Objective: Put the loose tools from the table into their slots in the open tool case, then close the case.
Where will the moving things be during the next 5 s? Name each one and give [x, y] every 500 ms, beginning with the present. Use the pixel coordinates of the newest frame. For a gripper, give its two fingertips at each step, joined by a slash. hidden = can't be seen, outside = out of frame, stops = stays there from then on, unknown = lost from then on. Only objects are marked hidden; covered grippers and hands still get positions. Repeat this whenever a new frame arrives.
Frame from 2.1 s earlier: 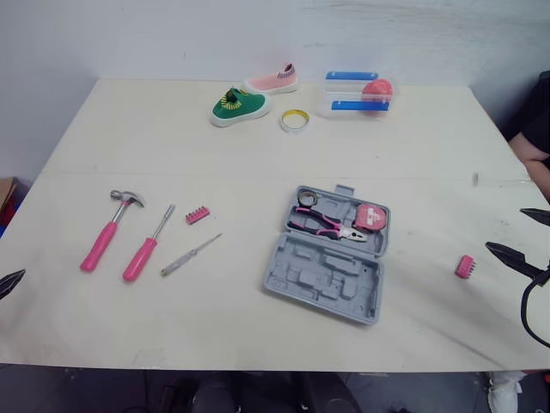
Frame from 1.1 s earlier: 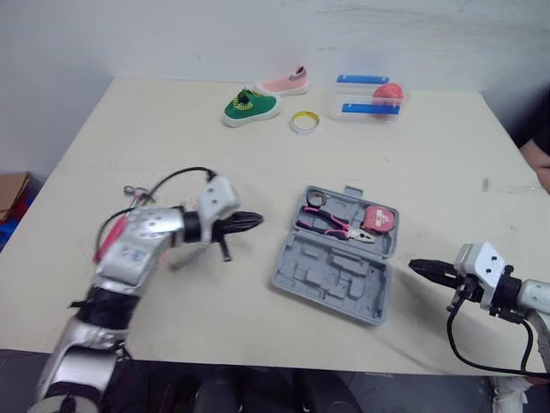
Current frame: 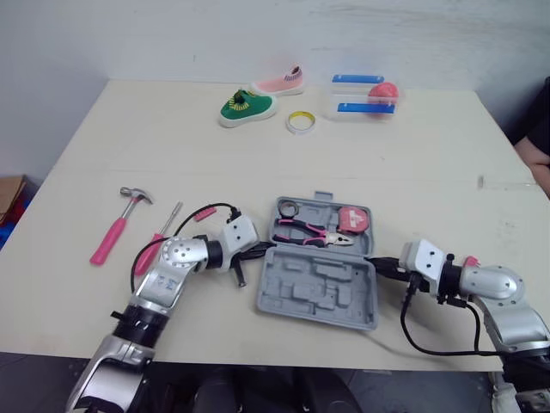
grey plastic tool case: [320, 261] [303, 267] stops
clear tester screwdriver: hidden hidden [192, 255] [192, 255] [192, 255] [192, 255] [197, 256] [220, 260] [257, 265] [295, 269] [293, 271]
left gripper: [275, 244]/[275, 249] [258, 254]/[257, 259] [205, 250]/[210, 264] [107, 246]/[129, 264] [0, 243]/[40, 264] [134, 239]/[162, 270] [188, 250]/[204, 269] [217, 260]/[220, 265] [255, 264]/[255, 269] [292, 268]/[290, 272] [288, 271]/[287, 275]
right gripper: [365, 259]/[365, 263] [348, 263]/[349, 268] [407, 250]/[403, 260] [461, 243]/[445, 265] [508, 238]/[480, 274] [416, 219]/[408, 271] [372, 235]/[373, 293] [372, 236]/[370, 292] [385, 244]/[382, 298] [398, 252]/[394, 304] [396, 254]/[390, 306]

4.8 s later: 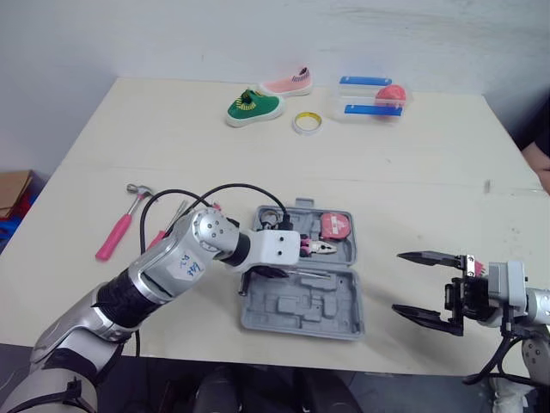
left gripper: [290, 272]/[289, 276] [286, 269]/[284, 274] [289, 269]/[288, 273] [298, 262]/[298, 266] [301, 262]/[301, 266] [301, 260]/[300, 265] [224, 219]/[227, 229] [56, 239]/[76, 258] [3, 239]/[45, 256] [52, 234]/[94, 244] [93, 229]/[121, 237]
right gripper: [396, 255]/[391, 306] [396, 254]/[389, 305] [394, 254]/[388, 305] [393, 257]/[387, 308] [391, 257]/[386, 308] [400, 253]/[392, 303] [448, 242]/[432, 286] outside [530, 262]/[492, 290] [443, 240]/[416, 280] [387, 234]/[370, 282]

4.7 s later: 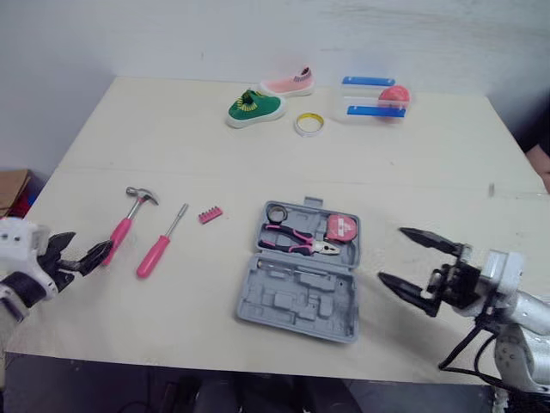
grey plastic tool case: [305, 265] [305, 265] [305, 265] [305, 265] [305, 265] [305, 265] [305, 265] [305, 265] [306, 266] [310, 270] [314, 272]
clear tester screwdriver: [290, 271] [291, 268] [293, 266] [293, 266] [293, 266] [293, 266] [293, 266] [293, 266] [293, 266] [297, 268] [302, 272]
pink-handled claw hammer: [126, 224] [130, 223] [133, 222] [196, 200] [297, 271] [303, 283] [303, 283] [303, 283] [305, 284] [307, 287] [311, 290]
pink screwdriver bit holder: [207, 217] [210, 214] [212, 212] [212, 212] [212, 212] hidden [212, 212] [212, 212] [212, 212] [218, 215] [222, 217]
left gripper: [76, 232]/[113, 241] [102, 228]/[125, 235] [129, 224]/[137, 230] [186, 197]/[193, 213] [286, 261]/[283, 277] [301, 274]/[297, 287] [304, 277]/[302, 284] [307, 276]/[305, 281] [309, 277]/[309, 282] [314, 282]/[313, 287] [315, 259]/[314, 265]
right gripper: [399, 229]/[377, 274] [382, 237]/[366, 286] [364, 245]/[354, 297] [376, 246]/[364, 296] [388, 261]/[379, 310] [392, 267]/[380, 317] [391, 265]/[378, 314] [390, 266]/[376, 314] [390, 266]/[376, 313] [389, 264]/[376, 311] [392, 260]/[379, 306]

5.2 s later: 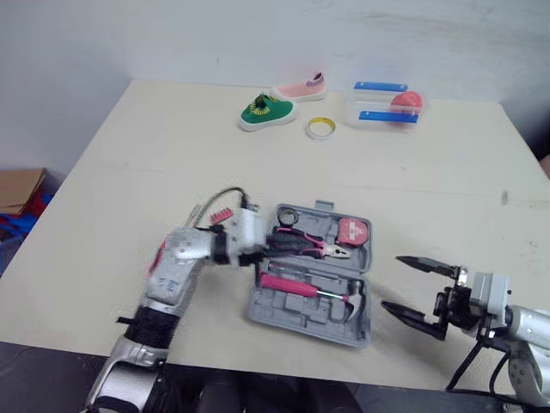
clear tester screwdriver: [304, 273] [301, 271] [297, 270] stops
pink screwdriver bit holder: [222, 217] [219, 216] [215, 215] [212, 214] [212, 214] [212, 214] [212, 214] [217, 216] [228, 206] [254, 268] [262, 287]
left gripper: [315, 243]/[314, 249] [228, 240]/[241, 250] [141, 237]/[169, 250] [54, 235]/[97, 251] [152, 203]/[176, 237] [190, 196]/[209, 224] [204, 200]/[221, 225] [214, 210]/[222, 221] [228, 200]/[232, 213] [256, 259]/[254, 276] [264, 278]/[261, 294]
right gripper: [395, 257]/[382, 303] [447, 262]/[426, 301] [498, 266]/[470, 299] [548, 271]/[515, 298] [446, 233]/[421, 273] [418, 241]/[398, 283] [418, 244]/[396, 286] [422, 244]/[400, 286] [420, 246]/[400, 289] [392, 257]/[381, 308] [386, 256]/[375, 307]

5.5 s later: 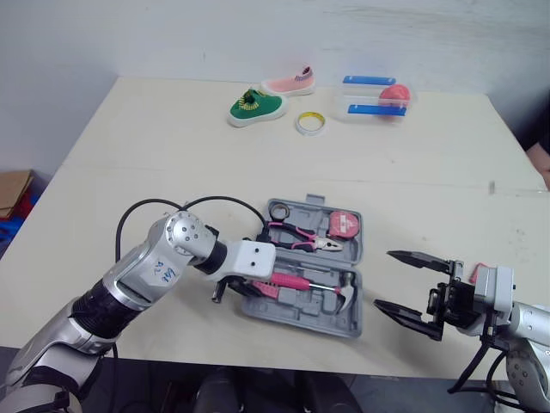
left gripper: [266, 283]/[263, 296] [274, 273]/[272, 288] [283, 263]/[281, 279] [276, 273]/[275, 283] [268, 285]/[266, 290] [257, 264]/[258, 274] [128, 219]/[153, 243] [29, 225]/[58, 245] [67, 202]/[98, 224] [194, 192]/[215, 230] [264, 211]/[274, 260]
right gripper: [387, 252]/[374, 301] [383, 254]/[371, 303] [379, 256]/[368, 305] [378, 255]/[368, 305] [380, 255]/[369, 305] [400, 246]/[382, 292] [513, 250]/[479, 279] outside [546, 262]/[499, 270] [516, 259]/[475, 260] [489, 260]/[457, 263]

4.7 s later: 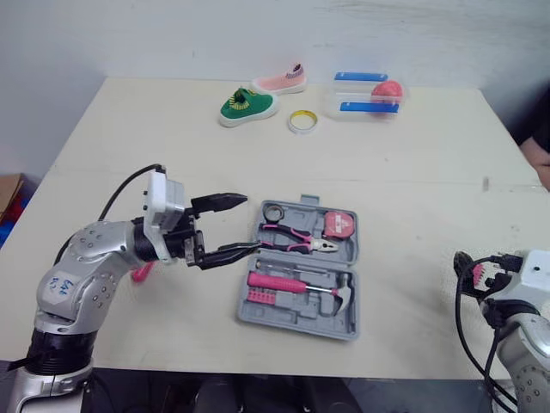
grey plastic tool case: [302, 267] [302, 267] [302, 267] [302, 267] [302, 267] [302, 267] [301, 264] [299, 263] [296, 263] [293, 263] [290, 263]
clear tester screwdriver: [290, 268] [290, 268] [290, 268] [290, 268] [290, 268] [290, 268] [290, 265] [287, 264] [284, 264] [281, 264] [278, 263]
pink-handled claw hammer: [299, 285] [299, 285] [299, 285] [299, 285] [299, 285] [299, 285] [299, 282] [295, 282] [293, 282] [290, 283] [287, 282]
pink screwdriver bit holder: [260, 295] [260, 295] [260, 295] [260, 295] [260, 295] [260, 295] [260, 292] [255, 291] [252, 290] [249, 289] [246, 288]
pink screwdriver bit holder: [478, 275] [473, 271] [470, 270] [467, 262] [376, 238] [324, 299] [308, 299] [302, 296] [297, 298] [293, 298] [290, 298]
left gripper: [248, 198]/[262, 244] [275, 219]/[282, 270] [280, 219]/[289, 271] [281, 222]/[287, 274] [273, 233]/[276, 288] [263, 254]/[263, 309] [259, 260]/[262, 314] [255, 259]/[261, 312] [252, 261]/[258, 313] stops
right gripper: [497, 257]/[458, 253] [484, 262]/[456, 269] [479, 261]/[456, 268] [474, 262]/[459, 266] [382, 233]/[375, 248] [326, 287]/[326, 306] [309, 289]/[308, 306] [303, 287]/[302, 304] [297, 287]/[296, 305] [294, 287]/[292, 305] [291, 287]/[289, 305]

